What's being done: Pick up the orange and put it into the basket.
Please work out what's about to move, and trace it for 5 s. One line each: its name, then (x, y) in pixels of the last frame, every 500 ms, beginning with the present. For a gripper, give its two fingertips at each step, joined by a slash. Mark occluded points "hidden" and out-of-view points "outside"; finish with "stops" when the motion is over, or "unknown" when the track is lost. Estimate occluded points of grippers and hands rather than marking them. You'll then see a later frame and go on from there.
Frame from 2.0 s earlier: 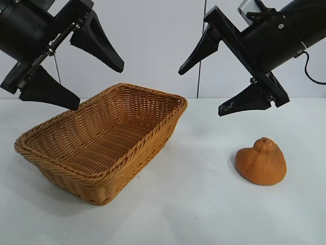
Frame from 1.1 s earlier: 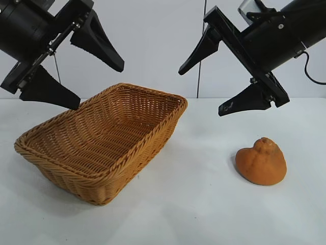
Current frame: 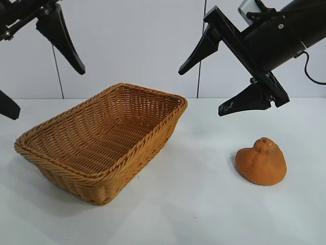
brown wicker basket: (101, 142) (101, 142) (101, 142) (101, 142) (101, 142) (101, 142) (102, 141) (111, 128) (121, 115) (133, 112) (138, 121)
robot's left gripper: (31, 111)/(74, 85) (7, 120)/(53, 92) (13, 152)/(58, 126) (36, 178)/(75, 154) (52, 198)/(86, 174) (53, 198)/(83, 172) (60, 194)/(76, 179) (70, 180)/(74, 176) (58, 147)/(63, 144) (68, 138)/(73, 136) (75, 134)/(79, 132)

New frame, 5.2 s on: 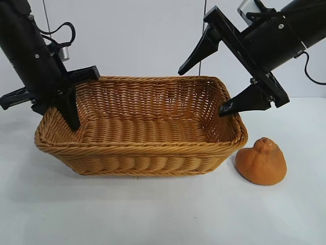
brown wicker basket: (141, 126) (140, 146) (141, 150) stops
robot's left gripper: (74, 134)/(78, 133) (76, 157)/(80, 156) (66, 161)/(94, 153) (42, 112)/(75, 109) outside outside outside stops
robot's right gripper: (188, 87)/(212, 112) (188, 87)/(212, 112) (188, 87)/(212, 112) (188, 87)/(212, 112) (188, 87)/(212, 112) (188, 87)/(212, 112) (188, 87)/(212, 112) (187, 89)/(211, 114) (183, 70)/(208, 95) (241, 82)/(274, 91) (282, 84)/(317, 93)

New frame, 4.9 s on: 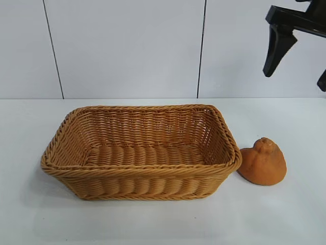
knob-topped orange: (261, 163) (261, 163) (261, 163) (265, 144) (271, 112) (250, 81) (151, 91) (135, 125) (138, 146) (140, 152) (140, 152)
robot's right gripper: (274, 82)/(309, 91) (267, 112)/(299, 122) (255, 155)/(286, 165) (265, 162)/(270, 164) (273, 108)/(273, 108) (251, 79)/(251, 79) (150, 87)/(150, 87) (137, 143)/(137, 143) (128, 145)/(149, 147) (131, 117)/(166, 118) (168, 95)/(202, 92)

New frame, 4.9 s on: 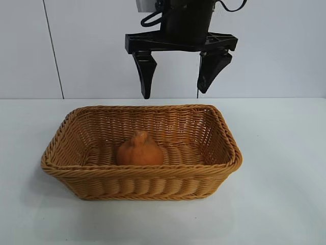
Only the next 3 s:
robot's right gripper: (157, 98)/(191, 94) (241, 83)/(274, 82) (272, 79)/(306, 81) (309, 106)/outside outside outside outside

